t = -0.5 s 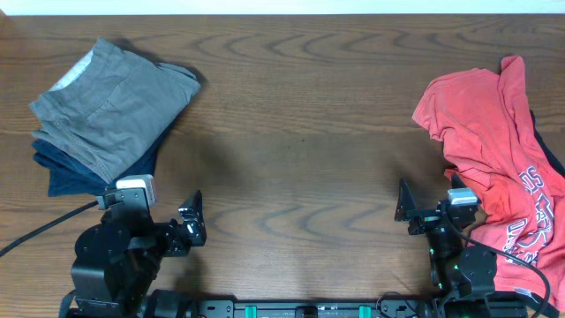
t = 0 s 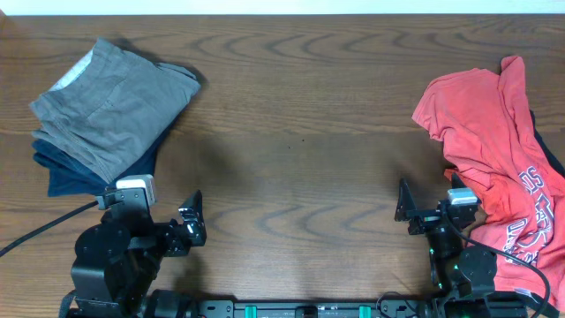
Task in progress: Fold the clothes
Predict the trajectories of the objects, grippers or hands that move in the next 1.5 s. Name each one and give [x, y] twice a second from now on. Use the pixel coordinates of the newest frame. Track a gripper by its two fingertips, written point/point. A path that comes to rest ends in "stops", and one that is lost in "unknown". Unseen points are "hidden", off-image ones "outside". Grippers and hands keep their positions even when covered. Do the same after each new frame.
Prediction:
robot's left gripper: [149, 194]/[201, 193] [156, 205]/[203, 203] [151, 183]/[195, 176] [146, 183]/[190, 175]

